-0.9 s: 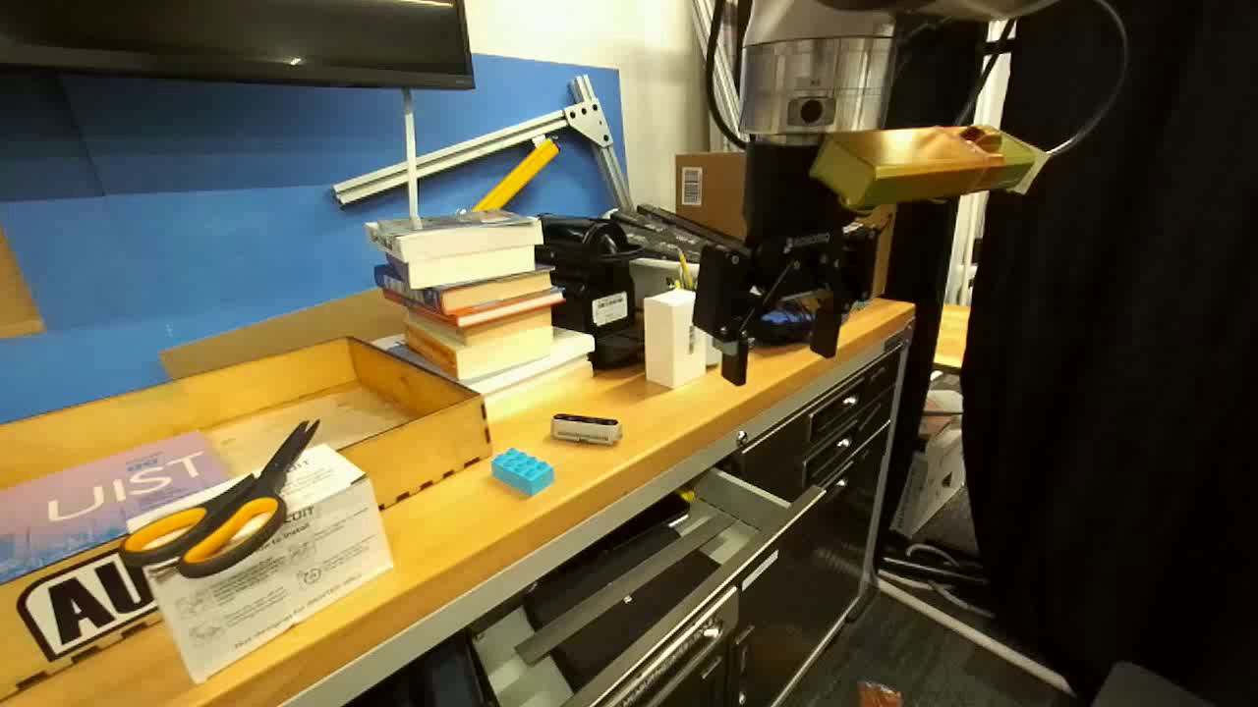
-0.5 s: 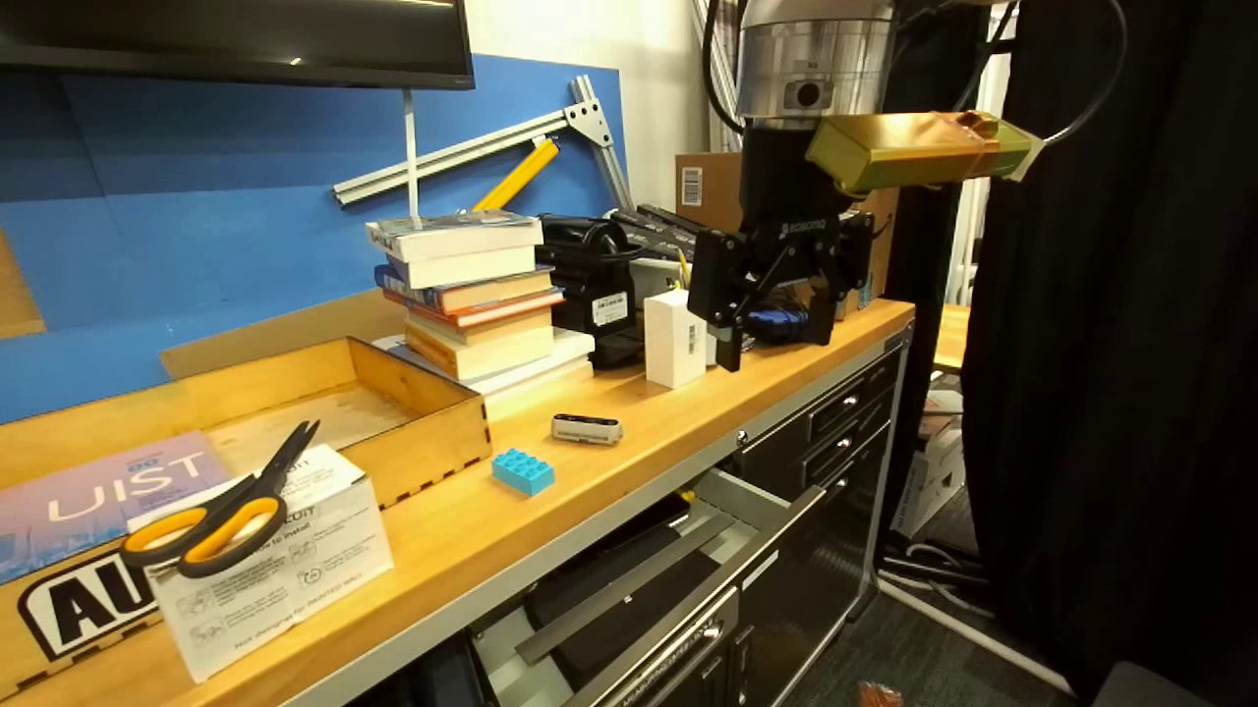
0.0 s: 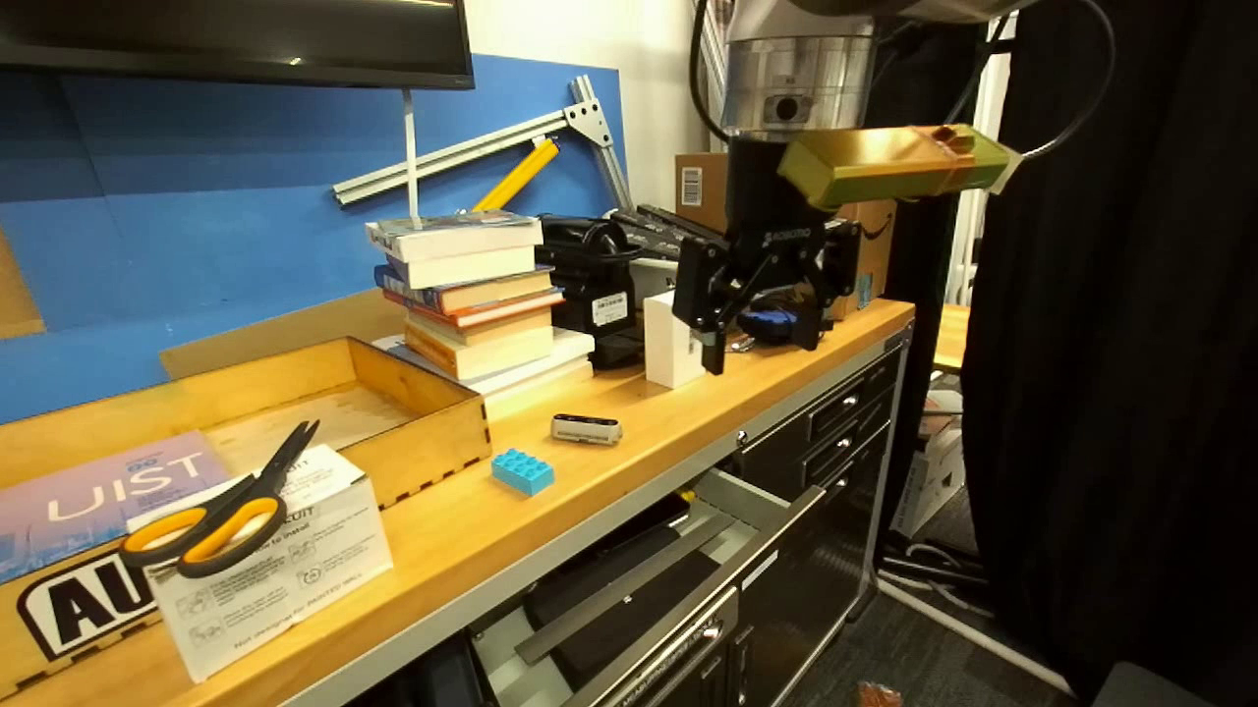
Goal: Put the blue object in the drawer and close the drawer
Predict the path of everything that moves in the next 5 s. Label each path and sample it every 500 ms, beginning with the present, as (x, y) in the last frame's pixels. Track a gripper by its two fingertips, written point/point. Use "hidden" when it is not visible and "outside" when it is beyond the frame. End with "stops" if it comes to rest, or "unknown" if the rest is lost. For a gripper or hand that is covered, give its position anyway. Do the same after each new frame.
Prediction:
blue toy brick: (523, 471) (523, 471) (523, 471) (523, 471) (538, 472) (557, 473) (588, 521) (621, 573) (624, 598) stops
gripper: (802, 346)/(718, 369) (665, 379)/(583, 402) (589, 429)/(514, 457) (557, 469)/(484, 503) (540, 476)/(511, 489) (572, 476)/(544, 489) (655, 521)/(626, 538) (645, 579)/(615, 595) (661, 574)/(600, 602) (733, 548)/(655, 595) (770, 604)/(698, 668)

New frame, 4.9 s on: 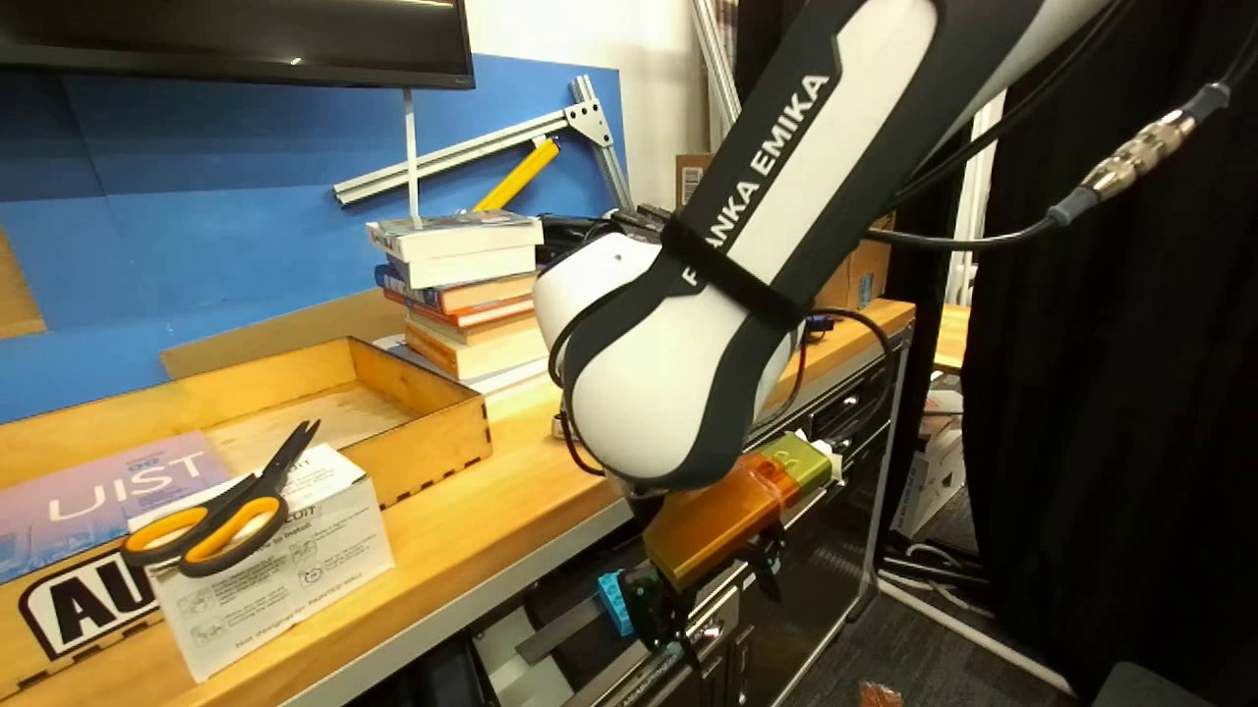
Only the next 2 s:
black metal drawer with grey interior: (645, 593) (630, 584) (609, 568) stops
gripper: (768, 596)/(696, 658) (734, 604)/(662, 664) (677, 580)/(600, 618) (660, 576)/(581, 605) (657, 524)/(573, 552)

